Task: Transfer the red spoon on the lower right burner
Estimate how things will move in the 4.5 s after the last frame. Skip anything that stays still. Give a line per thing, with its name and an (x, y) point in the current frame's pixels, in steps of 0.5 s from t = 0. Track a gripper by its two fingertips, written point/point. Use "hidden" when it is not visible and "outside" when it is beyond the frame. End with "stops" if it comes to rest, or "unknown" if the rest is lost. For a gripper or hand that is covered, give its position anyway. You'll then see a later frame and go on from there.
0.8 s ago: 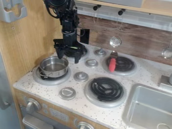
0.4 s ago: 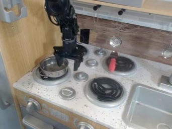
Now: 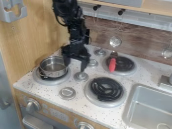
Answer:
red-handled spoon: (113, 61) (113, 61) (113, 62) (115, 63) (118, 64) (122, 65) (122, 65) (120, 67) (110, 80) (104, 87)
black robot gripper: (66, 67)/(82, 72) (82, 63)/(97, 69) (94, 62)/(109, 68) (103, 65)/(116, 71) (110, 66)/(122, 72) (114, 66)/(125, 71) (118, 67)/(123, 71) (114, 69)/(120, 73) (104, 81)/(110, 85) (98, 89)/(104, 93)

